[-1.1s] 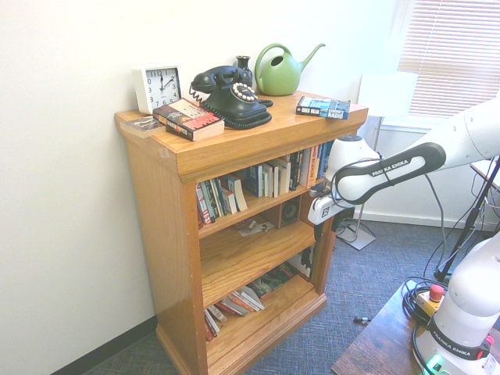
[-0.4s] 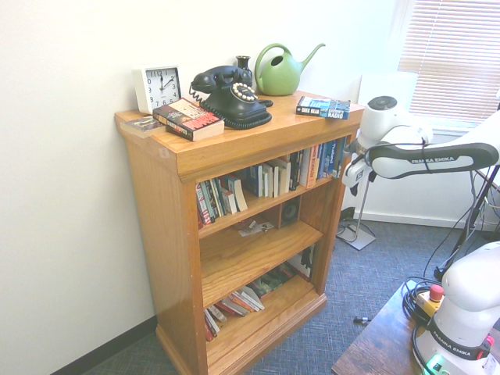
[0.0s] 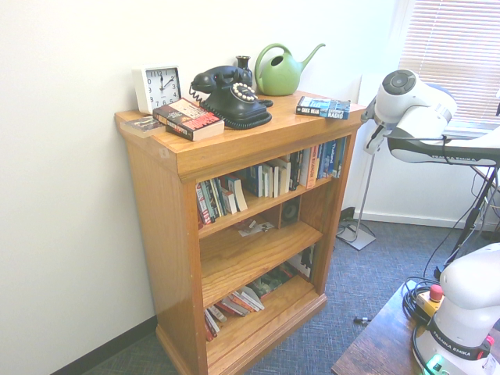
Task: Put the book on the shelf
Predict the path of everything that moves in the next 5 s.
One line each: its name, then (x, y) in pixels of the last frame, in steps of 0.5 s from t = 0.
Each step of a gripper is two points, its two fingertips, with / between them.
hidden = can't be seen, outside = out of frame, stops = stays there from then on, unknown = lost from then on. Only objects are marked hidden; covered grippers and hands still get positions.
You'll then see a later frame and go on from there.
blue paperback book: (323, 108) (323, 108) (323, 108) (323, 108) (323, 108) (324, 108) (321, 106) (332, 148) (343, 191) (301, 194) (279, 188)
robot gripper: (370, 155)/(382, 137) (346, 131)/(354, 106) (337, 127)/(344, 101) (333, 123)/(340, 97) (335, 119)/(340, 98) (337, 112)/(339, 104) (335, 111)/(337, 102) (345, 153)/(348, 145) (354, 195)/(359, 187) (311, 197)/(316, 190) (290, 193)/(296, 185)

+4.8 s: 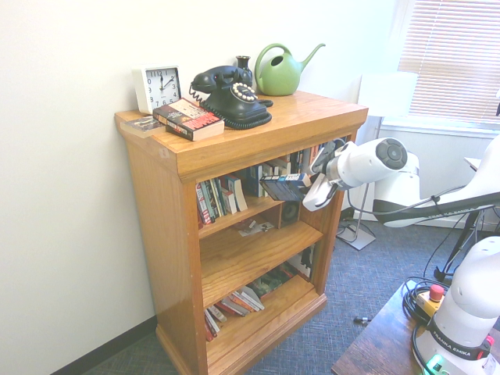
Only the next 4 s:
blue paperback book: (286, 187) (270, 190) (255, 184) (247, 185) (245, 186) (244, 186) (247, 188) stops
robot gripper: (297, 191)/(302, 184) (280, 195)/(286, 187) (260, 190)/(266, 183) (250, 191)/(256, 184) (245, 191)/(257, 180) (240, 192)/(257, 176) (245, 192)/(264, 176) (255, 202)/(273, 185) (261, 209)/(279, 192)

